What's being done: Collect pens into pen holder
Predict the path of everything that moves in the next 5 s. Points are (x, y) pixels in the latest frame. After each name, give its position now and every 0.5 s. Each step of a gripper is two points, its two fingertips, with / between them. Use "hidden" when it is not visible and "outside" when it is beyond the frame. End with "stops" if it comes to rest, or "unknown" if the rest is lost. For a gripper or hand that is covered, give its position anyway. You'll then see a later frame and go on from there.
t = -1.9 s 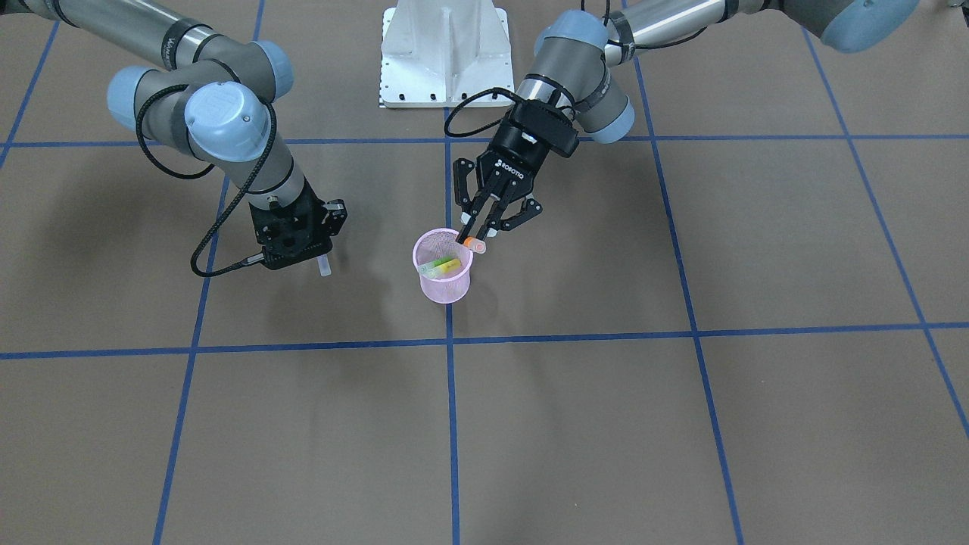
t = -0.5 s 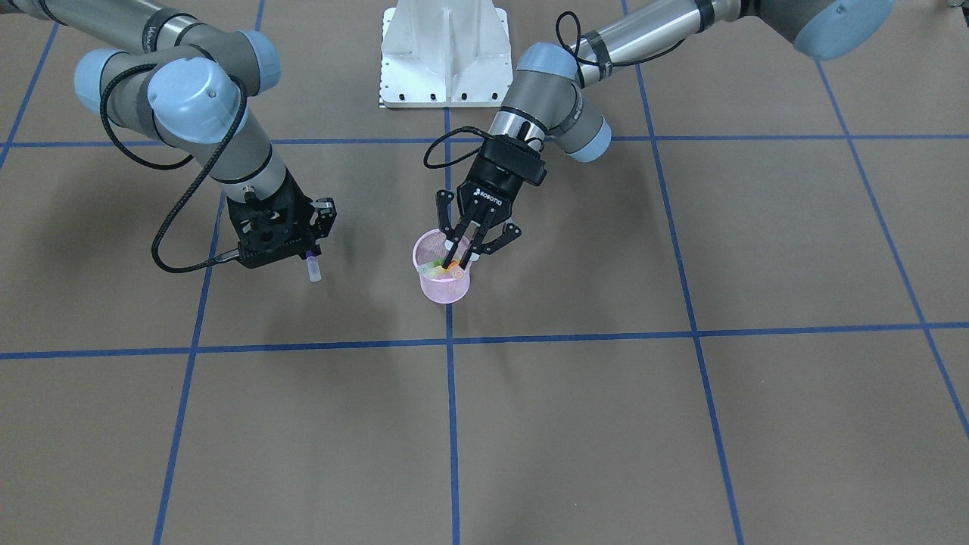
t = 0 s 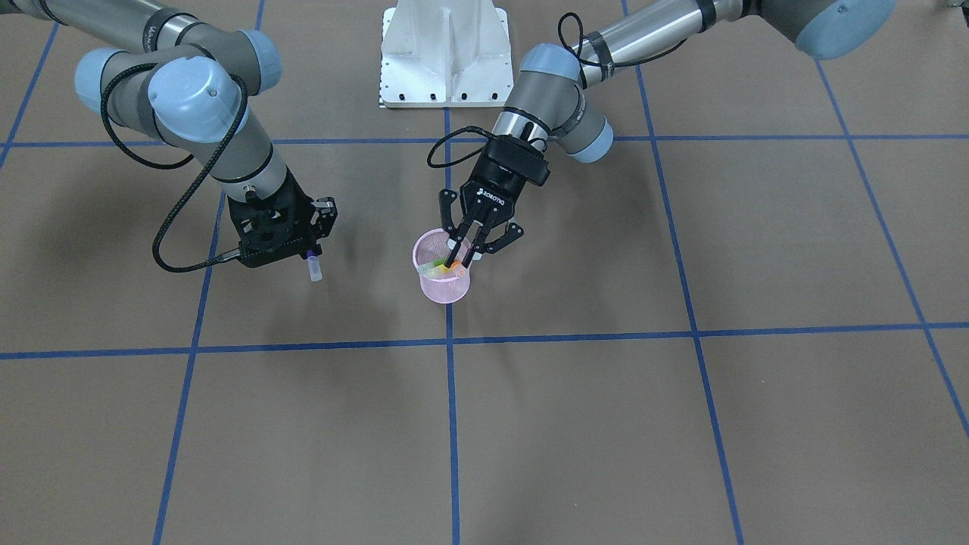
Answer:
purple highlighter pen: (313, 262) (313, 262) (313, 262) (314, 259) (338, 259) (378, 248) (420, 236) (441, 236) (442, 246) (443, 255) (444, 259)
robot's left gripper: (464, 276)/(454, 271) (467, 273)/(451, 265) (470, 262)/(427, 237) (493, 274)/(442, 245) (636, 320)/(579, 300) (756, 314)/(696, 302) (776, 313)/(716, 302) (781, 317)/(721, 307) stops
robot's right gripper: (319, 251)/(309, 254) (319, 251)/(309, 254) (318, 251)/(308, 254) (330, 248)/(319, 253) (349, 259)/(337, 266) (406, 244)/(394, 251) (445, 227)/(434, 233) (449, 244)/(438, 250) (450, 246)/(440, 252) (452, 245)/(442, 251) (470, 224)/(421, 251)

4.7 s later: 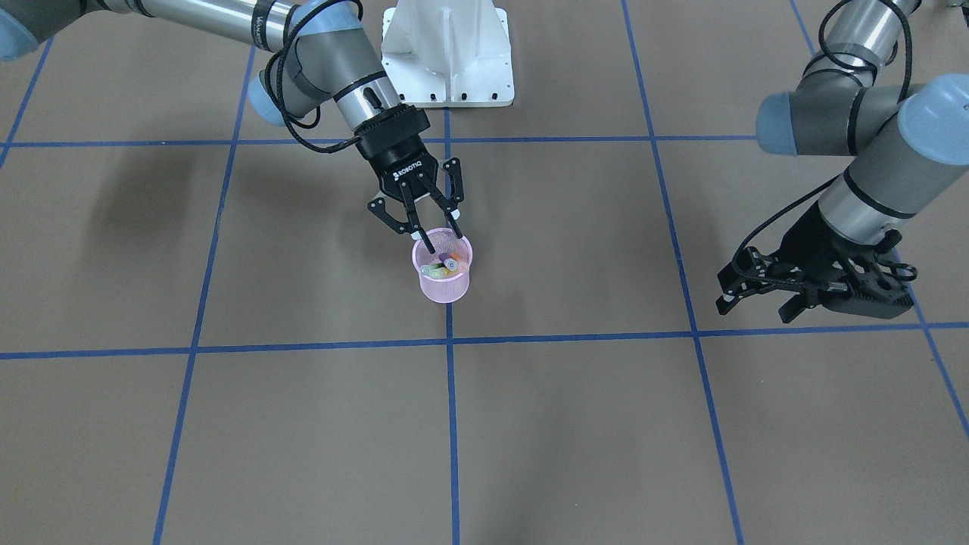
robot's left gripper: (781, 320)/(722, 312) (793, 324)/(733, 314) (874, 329)/(804, 313) (943, 308)/(868, 294) outside/(956, 282) outside outside outside outside stops
robot's right gripper: (459, 239)/(435, 253) (469, 217)/(415, 247) (393, 227)/(331, 247) (276, 231)/(205, 231) (183, 249)/(107, 243) outside outside outside outside outside outside

